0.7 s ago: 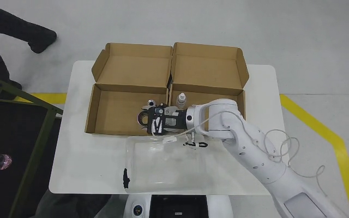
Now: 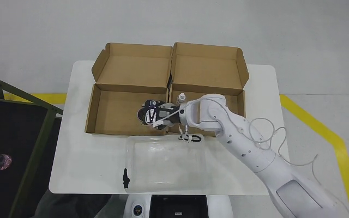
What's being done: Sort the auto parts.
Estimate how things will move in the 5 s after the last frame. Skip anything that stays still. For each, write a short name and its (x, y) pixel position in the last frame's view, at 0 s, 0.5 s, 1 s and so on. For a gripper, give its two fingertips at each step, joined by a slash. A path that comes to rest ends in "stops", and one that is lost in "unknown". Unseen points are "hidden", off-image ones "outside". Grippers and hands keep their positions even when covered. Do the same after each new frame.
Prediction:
black cylindrical metal part: (145, 116) hidden hidden hidden hidden (152, 119) stops
robot's right gripper: (143, 123)/(145, 109) (144, 125)/(145, 112) (147, 126)/(147, 113) (148, 126)/(149, 113) (149, 129)/(150, 108) (141, 124)/(143, 102) (143, 127)/(147, 100) (168, 137)/(179, 102) (198, 134)/(221, 101) (221, 140)/(248, 109) (233, 136)/(264, 106)

